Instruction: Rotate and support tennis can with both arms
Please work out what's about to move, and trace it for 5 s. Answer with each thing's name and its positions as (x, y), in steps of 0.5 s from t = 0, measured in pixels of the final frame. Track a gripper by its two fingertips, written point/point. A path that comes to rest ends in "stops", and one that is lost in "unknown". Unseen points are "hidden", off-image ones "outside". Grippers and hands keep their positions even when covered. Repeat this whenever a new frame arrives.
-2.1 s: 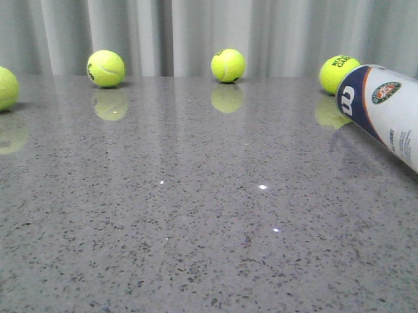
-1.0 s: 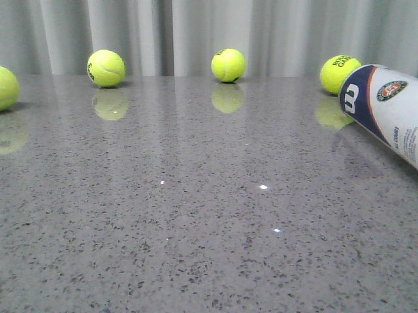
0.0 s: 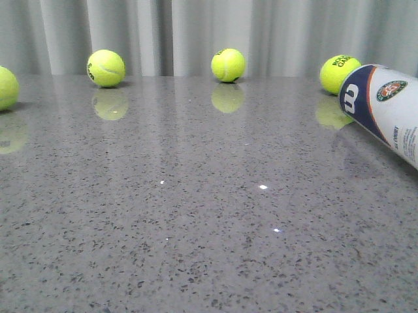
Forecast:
white and blue Wilson tennis can: (411, 117) (410, 117) (410, 117) (411, 117) (404, 94) (334, 51) (265, 69) (239, 92) (237, 100) (235, 107) (234, 110)
robot's right gripper: outside outside (404, 56)/outside (379, 106)/outside (378, 96)/outside (294, 26)/(325, 23) (236, 80)/(242, 59) (223, 116)/(224, 93) (222, 117)/(224, 88) (223, 111)/(223, 81) outside

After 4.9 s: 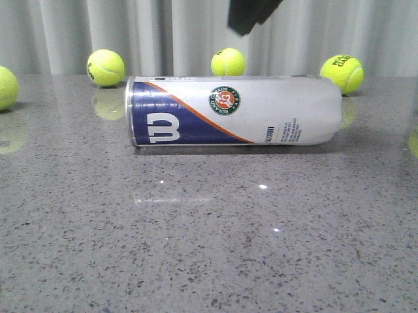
robot's left gripper: outside outside outside outside outside outside outside outside outside outside (53, 79)/(85, 39)
robot's right gripper: (236, 14)/(254, 6) outside (382, 3)/(382, 3) outside outside outside outside stops

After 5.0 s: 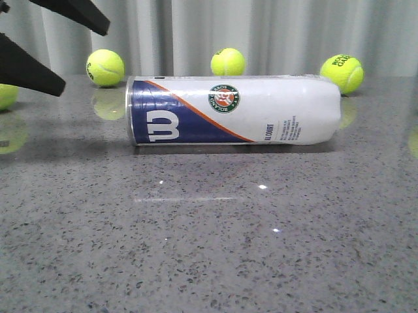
white and blue Wilson tennis can: (234, 110) (234, 110) (239, 106) (244, 102) (250, 98) (240, 50) (201, 14) (161, 22) (154, 29) (145, 40) (133, 41)
robot's left gripper: (53, 79)/(85, 39) (124, 96)/(153, 58) (160, 102)/(182, 64) (167, 95)/(184, 61) (180, 68)/(181, 64) (182, 2)/outside outside outside outside outside outside

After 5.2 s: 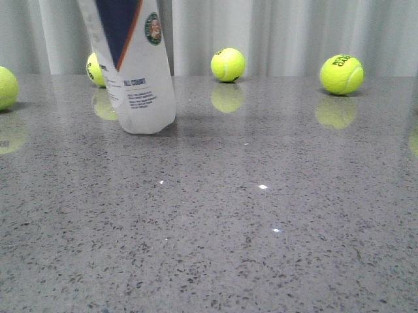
white and blue Wilson tennis can: (128, 40) (133, 40) (139, 40) (144, 40) (143, 41) stops

